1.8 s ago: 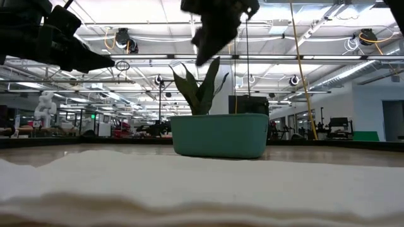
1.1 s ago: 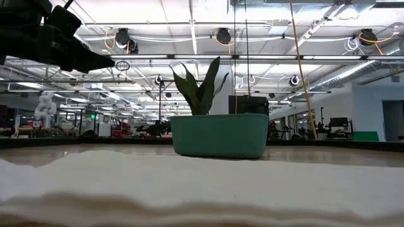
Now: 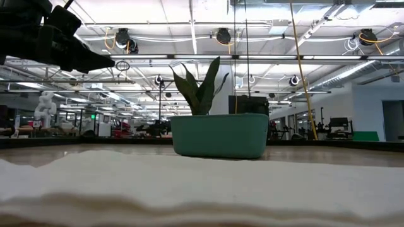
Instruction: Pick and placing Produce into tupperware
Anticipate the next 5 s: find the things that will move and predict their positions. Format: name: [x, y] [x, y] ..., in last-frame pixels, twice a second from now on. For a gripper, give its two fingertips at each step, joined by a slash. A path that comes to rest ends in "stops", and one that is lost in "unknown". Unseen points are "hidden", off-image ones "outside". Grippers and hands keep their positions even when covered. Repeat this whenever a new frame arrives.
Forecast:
robot's left gripper: [115, 64]/[114, 64] [115, 63]/[115, 63] [115, 63]/[115, 63] [115, 63]/[115, 63] [115, 64]/[115, 63] [115, 63]/[115, 63] [115, 64]/[114, 64] [118, 59]/[118, 59] [124, 49]/[124, 49] [139, 51]/[140, 51] [158, 55]/[158, 55]
robot's right gripper: outside outside outside outside outside [300, 13]/[300, 13] [297, 30]/[297, 30] [297, 31]/[297, 31] stops

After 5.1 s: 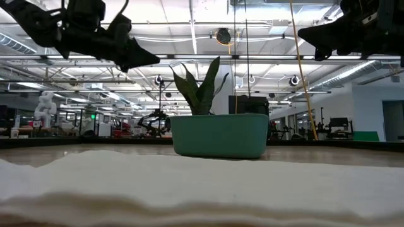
robot's left gripper: [161, 59]/[161, 59] [166, 58]/[166, 57] [190, 61]/[190, 60] [205, 59]/[204, 59] [211, 56]/[211, 56] [187, 55]/[186, 56] [203, 22]/[202, 22] [221, 72]/[220, 73] [226, 90]/[225, 91] [228, 95]/[226, 96] [229, 94]/[228, 95]
robot's right gripper: [297, 33]/[297, 33] [297, 34]/[297, 34] [297, 35]/[297, 35] [297, 36]/[297, 36] [298, 38]/[298, 38] [298, 37]/[298, 37] [298, 38]/[298, 38] [296, 42]/[296, 42] [295, 46]/[295, 46] stops

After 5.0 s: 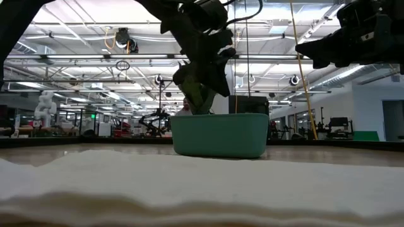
robot's left gripper: [229, 94]/[228, 95] [224, 108]/[223, 109] [223, 114]/[221, 115] [224, 116]/[215, 119] [224, 117]/[208, 122] [224, 115]/[213, 117] [226, 124]/[214, 126] [223, 137]/[211, 141] [220, 138]/[207, 141] [220, 138]/[213, 140] [221, 136]/[212, 139]

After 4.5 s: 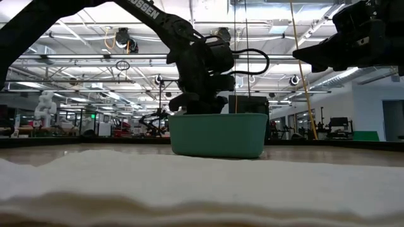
yellow lemon: hidden hidden hidden [228, 92] [227, 57] [214, 34] [199, 11] [182, 4] [172, 3] [174, 5] [177, 1]
robot's left gripper: [220, 138]/[213, 140] [221, 136]/[212, 139] [232, 109]/[225, 111] [234, 99]/[226, 100] [232, 57]/[225, 55] [220, 41]/[213, 36] outside outside [177, 5]/outside [176, 5]/outside outside

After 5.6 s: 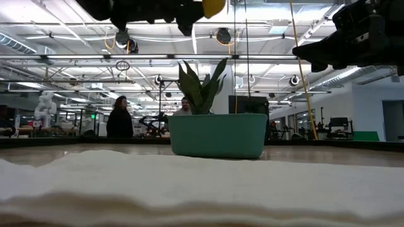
yellow lemon: [211, 3] [231, 21] [237, 50] [237, 77] [237, 95] [233, 99] [234, 102] [237, 107] [240, 116] hidden hidden
robot's left gripper: [215, 1]/outside [234, 22]/[230, 11] [246, 52]/[242, 42] [241, 73]/[237, 66] [240, 97]/[239, 90] [236, 97]/[237, 85] [237, 102]/[239, 89] [238, 110]/[240, 99] [241, 118]/[243, 108] [243, 135]/[245, 126] [241, 138]/[242, 130]

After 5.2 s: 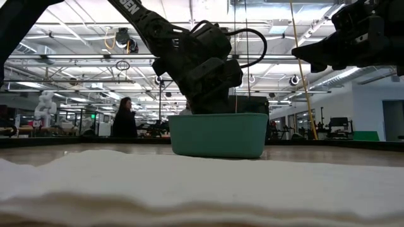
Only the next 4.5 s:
robot's left gripper: [242, 138]/[242, 130] [242, 138]/[243, 131] [242, 138]/[242, 130] [245, 129]/[245, 120] [246, 120]/[245, 115] [231, 114]/[231, 114] [211, 51]/[211, 51] [178, 14]/[178, 14] [168, 12]/[168, 12] [137, 5]/[137, 5]
robot's right gripper: [291, 52]/[291, 52] [291, 52]/[291, 52] [291, 52]/[291, 52] [291, 52]/[291, 52] [291, 52]/[291, 52] [291, 52]/[291, 52] [291, 48]/[291, 48] [292, 46]/[292, 46] [297, 32]/[297, 32] [303, 28]/[303, 28]

